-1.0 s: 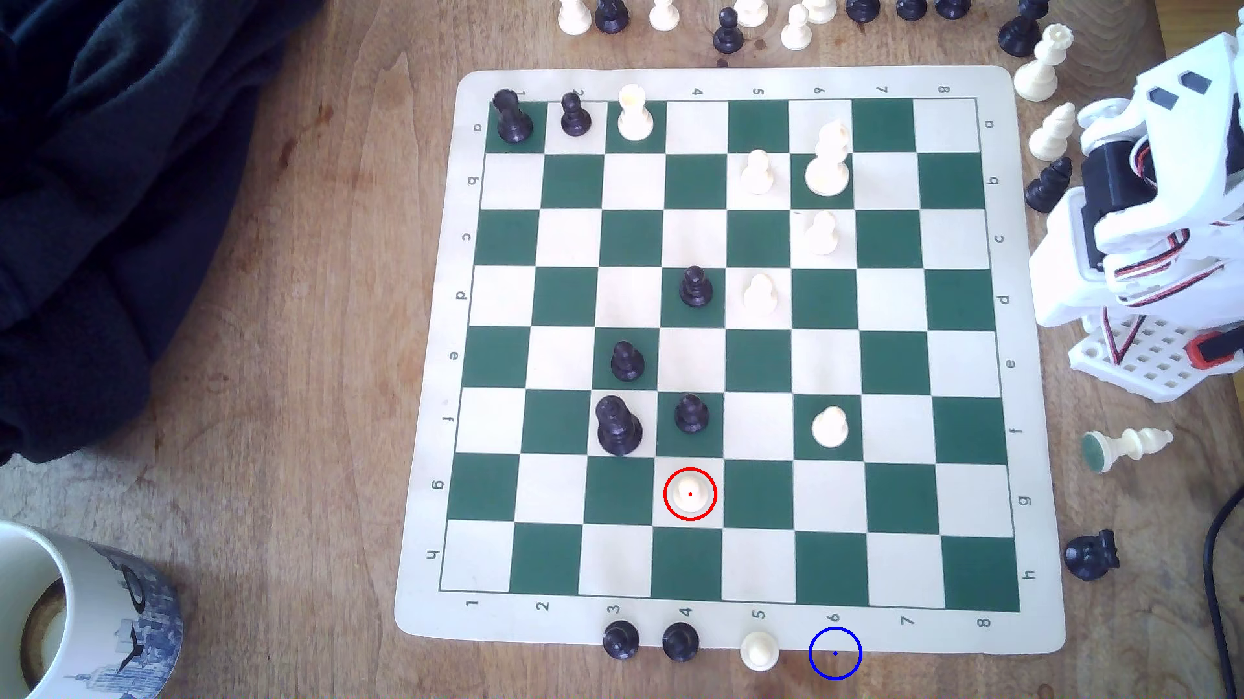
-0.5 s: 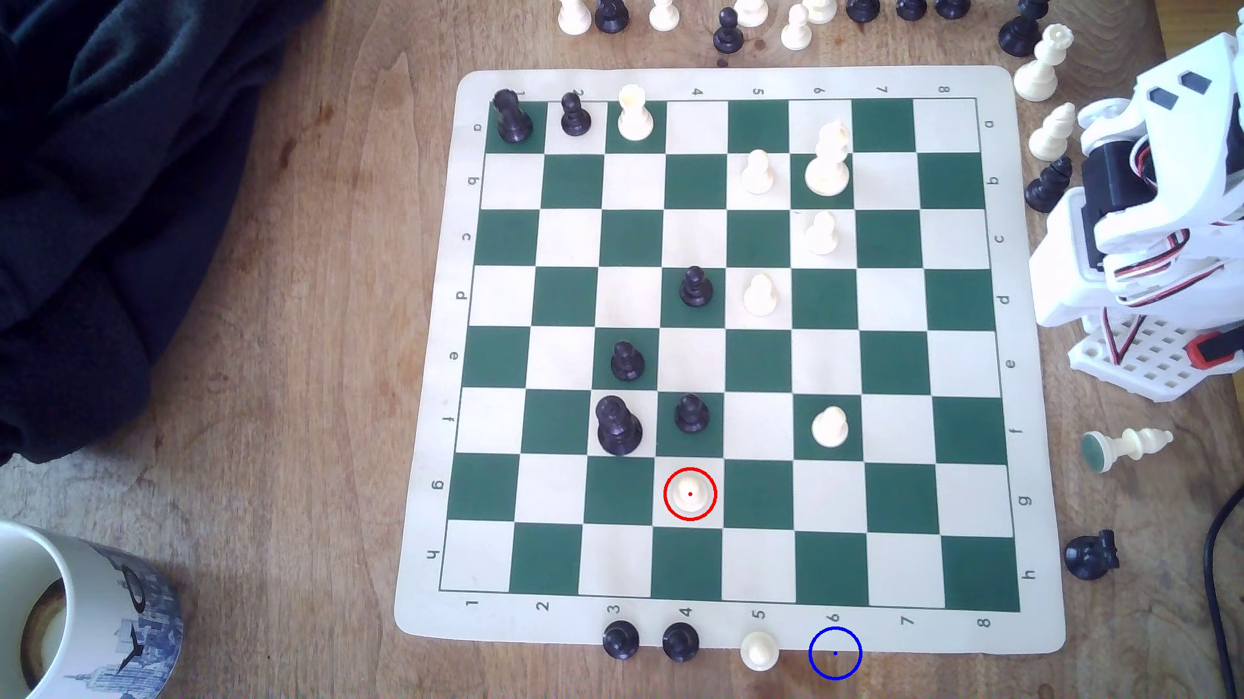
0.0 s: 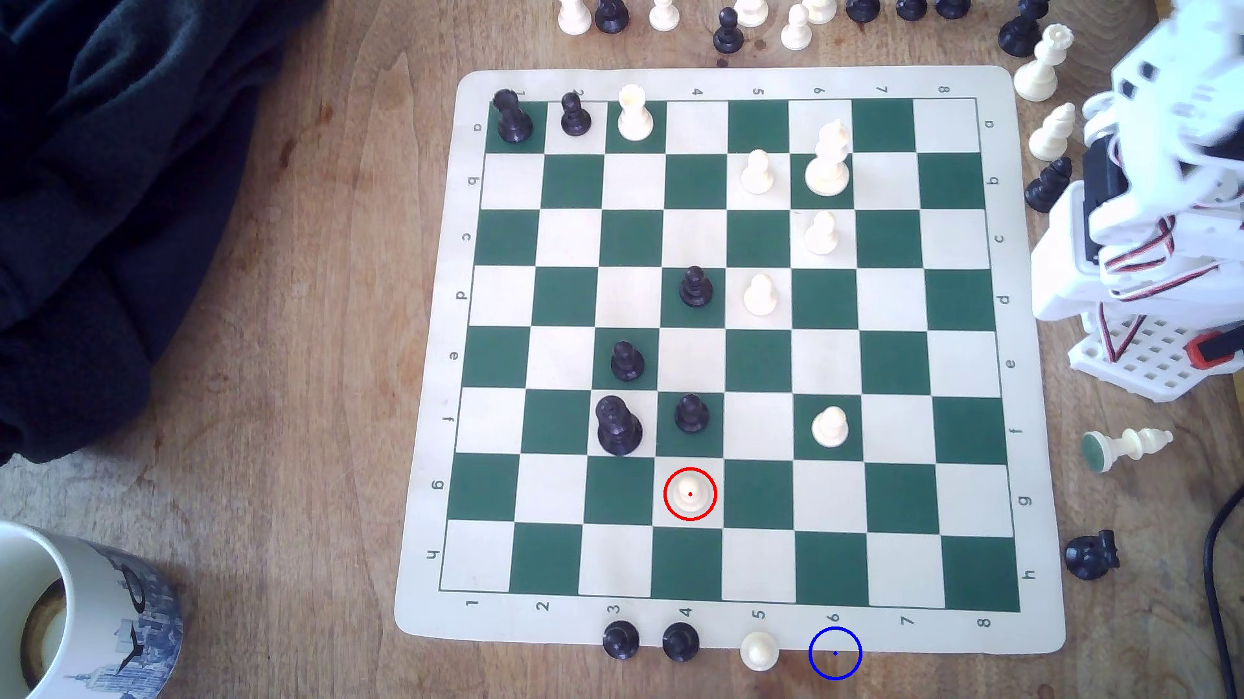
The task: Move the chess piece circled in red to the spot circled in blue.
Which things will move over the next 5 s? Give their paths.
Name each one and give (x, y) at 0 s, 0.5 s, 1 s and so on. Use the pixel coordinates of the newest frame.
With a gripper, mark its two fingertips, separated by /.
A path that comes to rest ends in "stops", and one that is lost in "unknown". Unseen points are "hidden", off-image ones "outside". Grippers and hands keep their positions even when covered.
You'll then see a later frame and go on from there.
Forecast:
gripper: outside (792, 115)/(792, 115) (702, 252)/(703, 252) (718, 416)/(736, 418) (706, 462)/(747, 462) (686, 474)/(720, 474) (677, 486)/(709, 485) (678, 489)/(703, 488) (682, 489)/(703, 488) (686, 497)/(699, 496) (708, 518)/(721, 516)

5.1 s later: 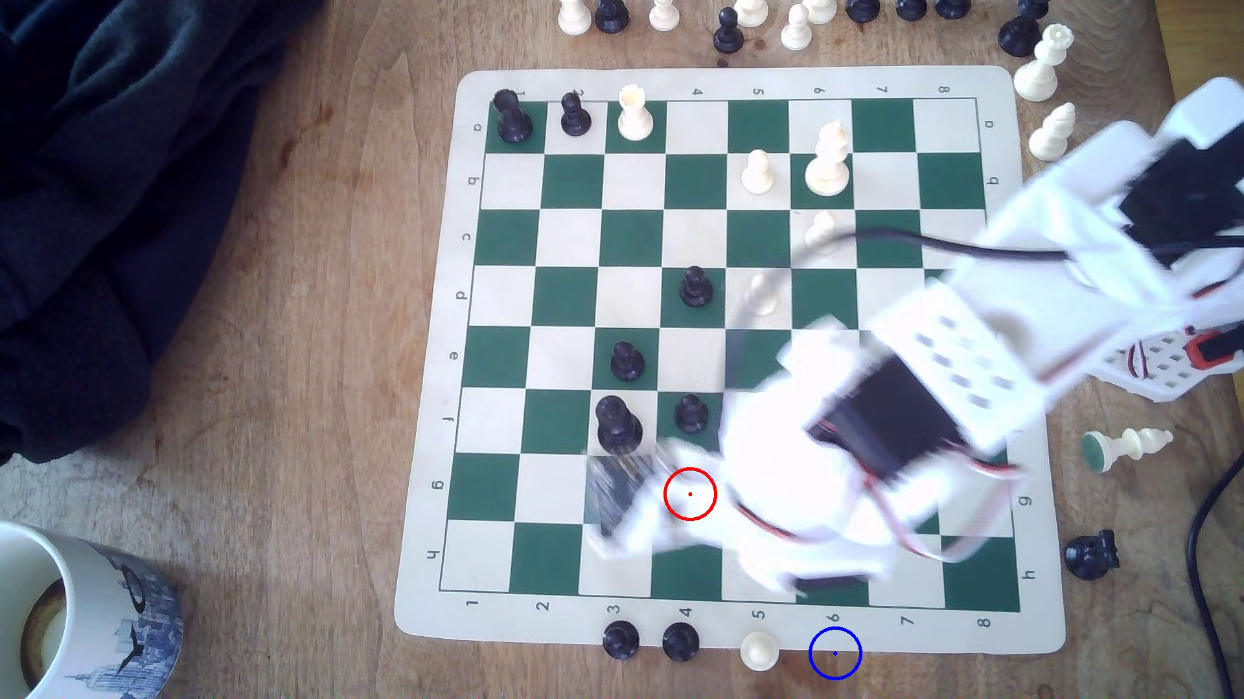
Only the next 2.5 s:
gripper: (753, 560)/(765, 557) (847, 651)/(857, 643) (835, 662)/(845, 655) (830, 667)/(839, 660) (820, 670)/(829, 662) (828, 662)/(837, 654)

